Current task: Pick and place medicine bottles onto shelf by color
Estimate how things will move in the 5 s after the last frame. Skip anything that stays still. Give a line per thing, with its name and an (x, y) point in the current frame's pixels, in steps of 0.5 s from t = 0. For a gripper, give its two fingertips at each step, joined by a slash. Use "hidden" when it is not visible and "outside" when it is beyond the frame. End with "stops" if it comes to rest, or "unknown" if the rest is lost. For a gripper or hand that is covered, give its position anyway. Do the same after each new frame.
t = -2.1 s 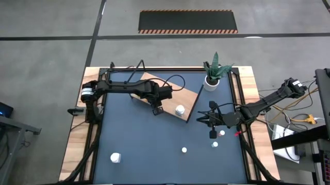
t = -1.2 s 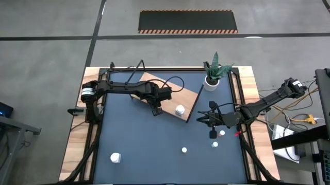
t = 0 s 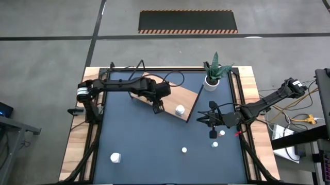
robot's left gripper: (158, 97)/(160, 102) (161, 99)/(162, 101) (158, 98)/(158, 99) (158, 98)/(158, 99) (158, 99)/(158, 99) (157, 98)/(158, 98) (169, 119)/(169, 120) (165, 129)/(165, 130) (166, 130)/(166, 130) (164, 135)/(164, 135) (161, 132)/(161, 133)
robot's right gripper: (196, 120)/(196, 120) (196, 120)/(196, 120) (196, 120)/(196, 120) (196, 120)/(196, 120) (196, 120)/(196, 120) (196, 120)/(196, 120) (191, 128)/(191, 124) (185, 148)/(184, 141) (185, 153)/(184, 146) (183, 153)/(182, 149) (181, 154)/(180, 149)

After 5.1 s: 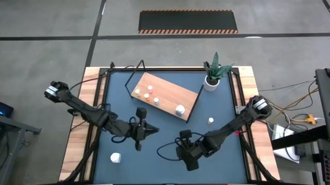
robot's left gripper: (159, 130)/(159, 130) (150, 123)/(150, 123) (145, 120)/(145, 120) (142, 118)/(142, 119) (139, 116)/(139, 117) stops
robot's right gripper: (179, 153)/(178, 149) (165, 130)/(165, 125) (163, 94)/(164, 91) (160, 90)/(162, 87) (159, 91)/(160, 88) (159, 91)/(160, 88) (159, 92)/(161, 89) (159, 92)/(160, 89) (158, 93)/(160, 89) (158, 90)/(160, 86) (164, 86)/(164, 86)

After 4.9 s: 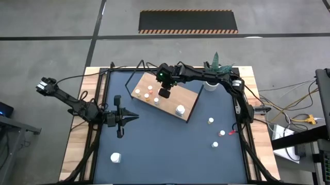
robot's left gripper: (139, 116)/(139, 117) (139, 116)/(139, 117) (139, 116)/(139, 117) (144, 120)/(144, 121) (158, 131)/(158, 132) (161, 128)/(161, 129) (162, 124)/(162, 125) (160, 134)/(160, 134) (132, 160)/(132, 160) (113, 159)/(119, 160) (110, 157)/(119, 159)
robot's right gripper: (163, 85)/(163, 84) (162, 89)/(162, 89) (162, 89)/(162, 89) (169, 107)/(169, 107) (182, 125)/(182, 125) stops

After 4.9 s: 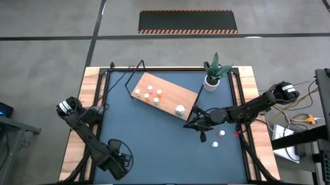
large white medicine bottle: hidden hidden hidden hidden (171, 115) (173, 105) (175, 96) (176, 97) stops
robot's left gripper: (110, 157)/(119, 159) (113, 158)/(118, 160) (121, 164)/(126, 167) (142, 157)/(145, 163) (164, 122)/(165, 128) (169, 90)/(169, 96) (170, 93)/(171, 99) (173, 94)/(173, 101) (173, 92)/(173, 100) (170, 95)/(169, 100) (172, 98)/(172, 99)
robot's right gripper: (183, 127)/(183, 127) (183, 127)/(183, 127) (184, 126)/(184, 126) (190, 121)/(190, 121) (196, 121)/(196, 121) stops

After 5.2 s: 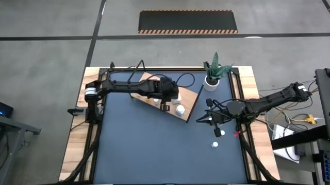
robot's left gripper: (171, 95)/(171, 96) (173, 98)/(173, 99) (173, 127)/(173, 127) (162, 126)/(162, 126) (157, 124)/(156, 124) stops
robot's right gripper: (196, 121)/(196, 121) (196, 121)/(196, 121) (187, 123)/(187, 123) (175, 110)/(175, 110) (178, 92)/(178, 92) (176, 96)/(176, 96) (181, 95)/(181, 95) (177, 91)/(177, 91) (181, 90)/(181, 90) (184, 92)/(184, 92) (184, 94)/(184, 94)

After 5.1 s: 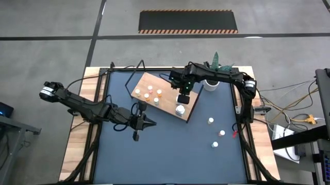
robot's left gripper: (156, 124)/(156, 124) (156, 124)/(156, 124) (156, 125)/(156, 125) (150, 144)/(150, 145) (148, 146)/(148, 147) (147, 136)/(147, 136) stops
robot's right gripper: (182, 92)/(182, 92) (177, 92)/(177, 92) (177, 96)/(177, 96) (177, 99)/(177, 99) (177, 99)/(177, 99) (181, 99)/(181, 99) (183, 98)/(183, 98) (181, 98)/(181, 98) (180, 98)/(180, 98) (180, 100)/(180, 100) (184, 101)/(184, 101)

